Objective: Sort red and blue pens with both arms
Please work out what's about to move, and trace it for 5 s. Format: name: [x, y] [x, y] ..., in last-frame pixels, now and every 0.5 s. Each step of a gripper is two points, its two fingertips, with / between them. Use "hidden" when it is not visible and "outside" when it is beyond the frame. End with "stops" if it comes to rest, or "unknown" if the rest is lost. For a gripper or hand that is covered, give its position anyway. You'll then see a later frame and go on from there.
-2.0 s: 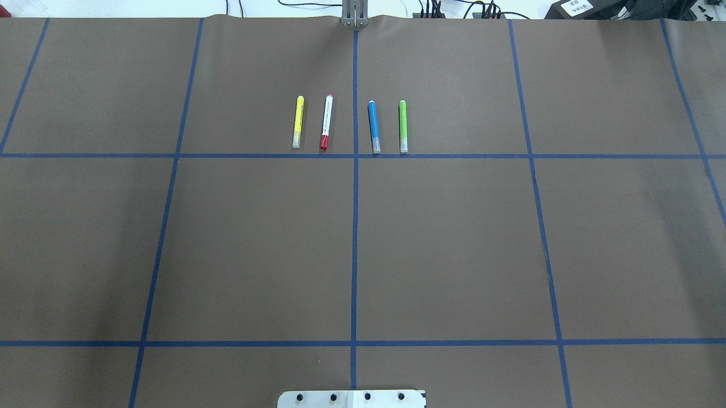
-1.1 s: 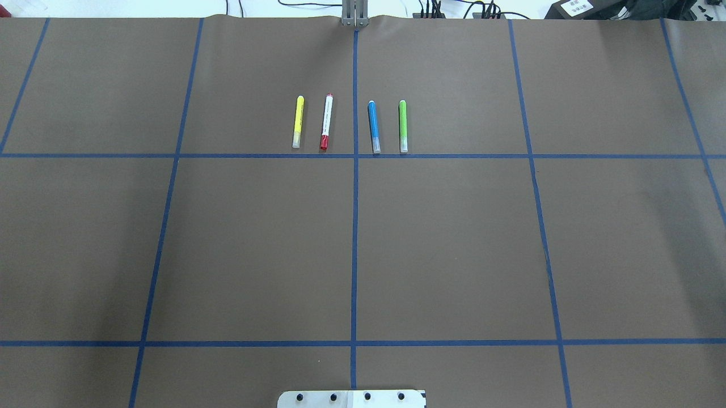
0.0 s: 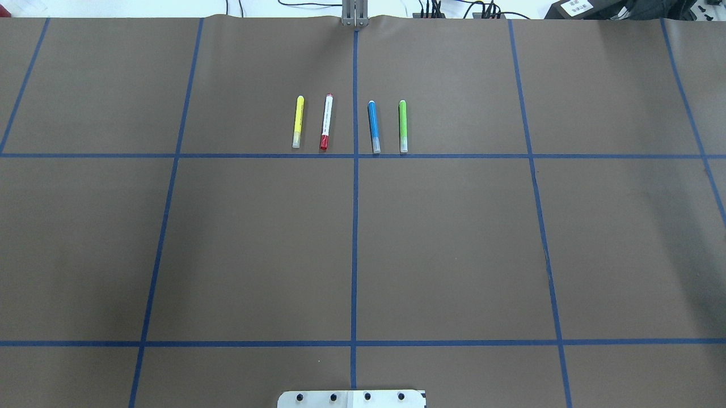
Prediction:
robot's left gripper: outside outside outside [58, 96]/[94, 108] [172, 103]/[209, 107] [251, 102]/[291, 103] [294, 97]/[333, 97] [311, 113]/[350, 116] [315, 128]/[352, 132] [324, 138]/[351, 141] [323, 143]/[349, 146]
robot's right gripper: outside outside [725, 93]/outside [657, 94]/[696, 84] [584, 96]/[624, 93] [534, 105]/[576, 102] [529, 108]/[571, 104] stops

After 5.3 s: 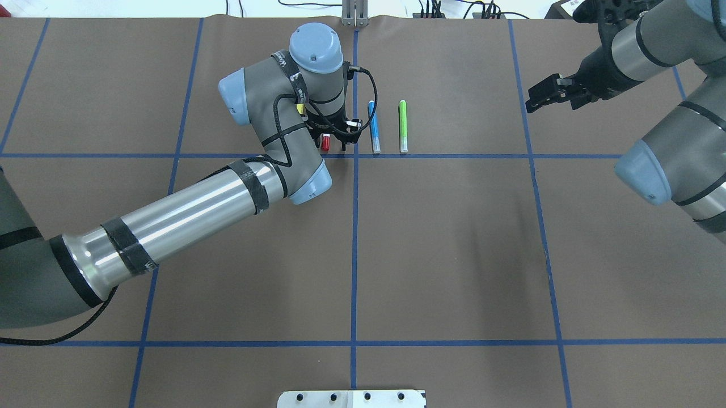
white pen with red cap: [327, 122] [327, 122] [330, 122] [328, 124] [327, 126] [331, 121] [334, 106] [290, 97] [192, 88] [93, 79] [10, 91]
robot's left gripper: [321, 144]/[347, 147] [321, 146]/[341, 148] [329, 147]/[339, 148] [326, 150]/[333, 150] [325, 150]/[332, 150] [330, 146]/[337, 146] [336, 135]/[343, 135] [289, 134]/[297, 134] [205, 116]/[212, 116] [94, 119]/[103, 120] outside

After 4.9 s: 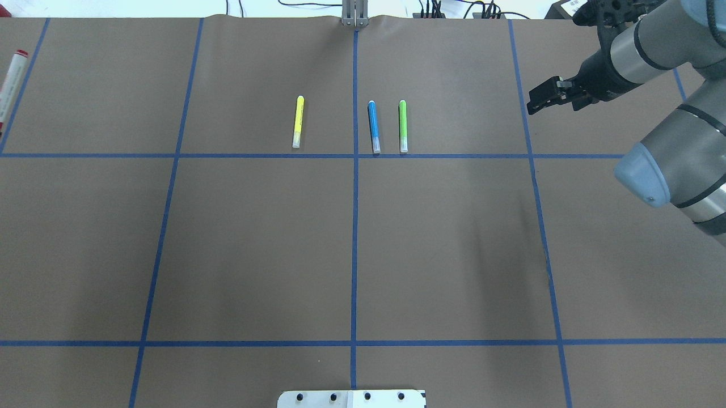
robot's left gripper: outside/[6, 138] outside outside outside outside outside outside outside outside outside outside

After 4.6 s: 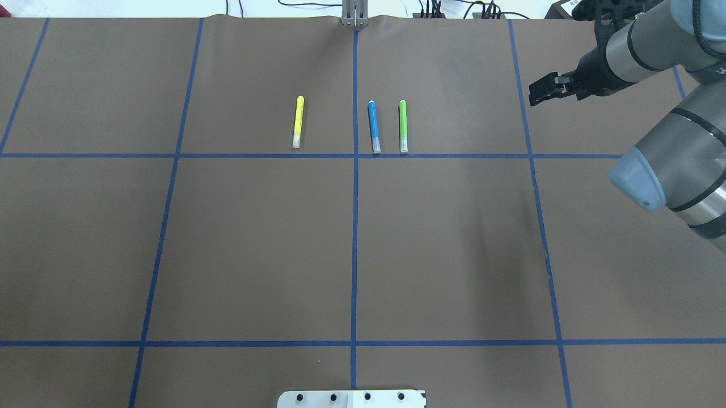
robot's right gripper: [533, 101]/[576, 96] [532, 101]/[576, 95] [531, 101]/[575, 95] [530, 104]/[573, 97] [529, 106]/[572, 100] [527, 111]/[569, 104] [522, 117]/[565, 110] [492, 128]/[534, 124] [429, 125]/[470, 125] [369, 115]/[409, 117] [352, 123]/[392, 123]

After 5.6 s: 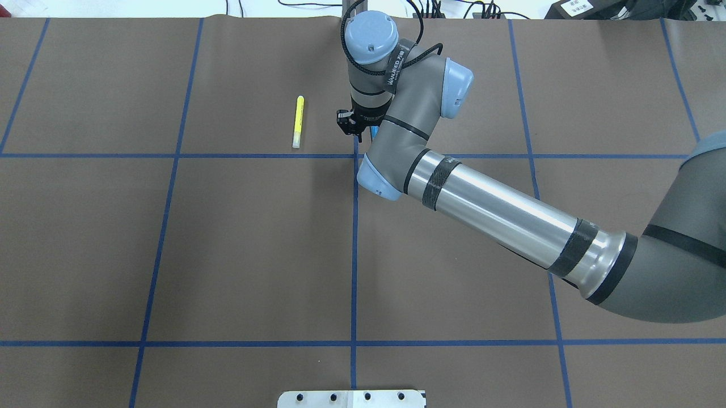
blue pen: [373, 127] [373, 127] [373, 127] [373, 127] [374, 127] [374, 126] [372, 115] [408, 100] [471, 84] [533, 69] [642, 77]
robot's right gripper: [361, 138]/[388, 137] [371, 142]/[391, 141] [369, 146]/[388, 145] [372, 150]/[386, 149] [374, 151]/[384, 150] [377, 151]/[383, 151] [372, 141]/[379, 141] [384, 113]/[392, 113] [435, 99]/[443, 99] [520, 96]/[529, 96] [633, 110]/[641, 110]

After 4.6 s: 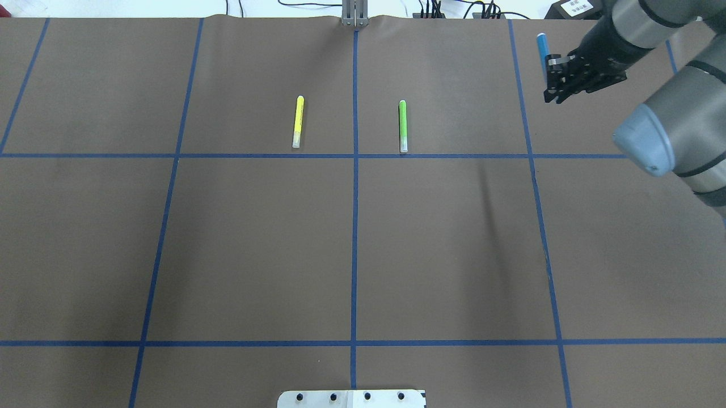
blue pen: [546, 66] [647, 77] hidden hidden hidden hidden hidden hidden hidden hidden hidden
robot's right gripper: [538, 98]/[547, 98] [661, 115]/[669, 115] outside outside outside outside outside outside outside outside outside

